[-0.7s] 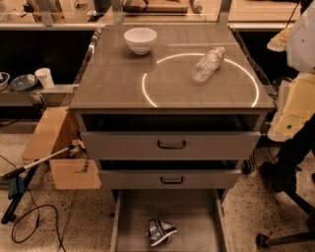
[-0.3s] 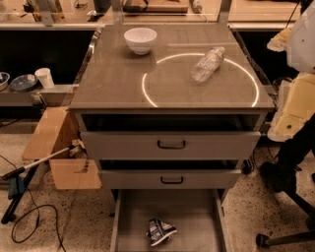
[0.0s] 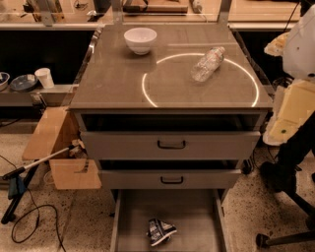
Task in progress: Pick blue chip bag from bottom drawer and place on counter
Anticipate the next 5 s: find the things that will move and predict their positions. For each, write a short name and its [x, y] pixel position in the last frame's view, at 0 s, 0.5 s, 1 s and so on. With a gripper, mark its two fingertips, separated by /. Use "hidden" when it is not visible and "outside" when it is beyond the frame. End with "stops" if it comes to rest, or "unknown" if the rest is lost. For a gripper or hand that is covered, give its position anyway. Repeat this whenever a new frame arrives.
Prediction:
white robot gripper with yellow fingers: [265, 50]/[267, 142] [260, 63]/[261, 154] [253, 77]/[254, 166] [245, 90]/[248, 178] [237, 104]/[242, 188] [232, 112]/[236, 194] [227, 120]/[231, 201] [222, 130]/[226, 209] [217, 144]/[221, 223] [215, 155]/[217, 234] [215, 157]/[217, 237]

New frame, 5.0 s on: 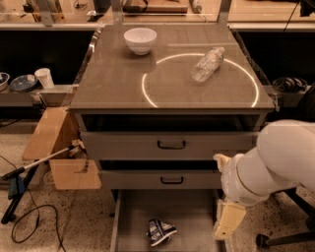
white robot gripper with yellow fingers: [215, 157]/[217, 237] [211, 166]/[213, 244] [208, 175]/[209, 250] [196, 178]/[198, 248] [185, 181]/[187, 246] [184, 183]/[186, 247] [178, 187]/[179, 250] [170, 188]/[168, 250] [167, 189]/[163, 250] [165, 190]/[161, 249] [161, 192]/[157, 248]

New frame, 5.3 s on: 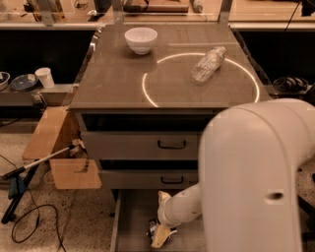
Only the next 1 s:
white robot gripper with yellow fingers: [159, 192]/[155, 247] [156, 197]/[150, 247] [155, 199]/[149, 247]

